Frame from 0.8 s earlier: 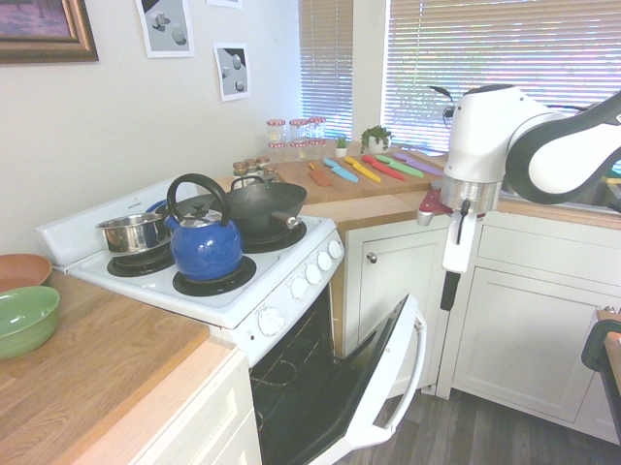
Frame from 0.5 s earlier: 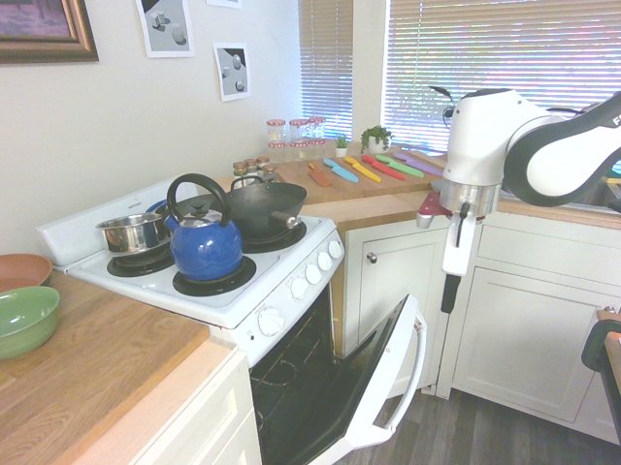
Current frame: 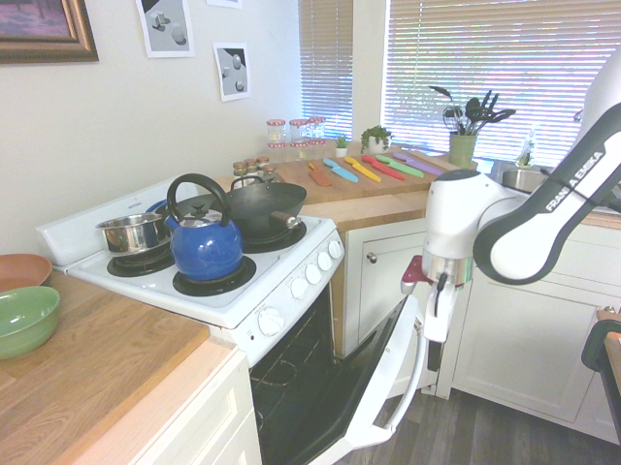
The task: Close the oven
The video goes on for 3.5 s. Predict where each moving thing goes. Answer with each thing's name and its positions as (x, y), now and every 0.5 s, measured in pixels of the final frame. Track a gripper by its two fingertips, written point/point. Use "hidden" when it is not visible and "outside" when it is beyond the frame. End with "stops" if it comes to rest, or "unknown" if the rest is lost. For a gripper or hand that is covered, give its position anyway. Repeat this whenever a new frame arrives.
white oven door: (354, 396) (354, 396) (354, 396) (353, 397) (346, 399) (338, 402) (327, 403) (306, 400)
robot gripper: (432, 371)/(436, 365) (422, 378)/(430, 365) (412, 384)/(424, 365) (400, 390)/(416, 365) (383, 395)/(400, 369) (367, 399)/(384, 373) (344, 399)/(362, 372) (309, 382)/(329, 357)

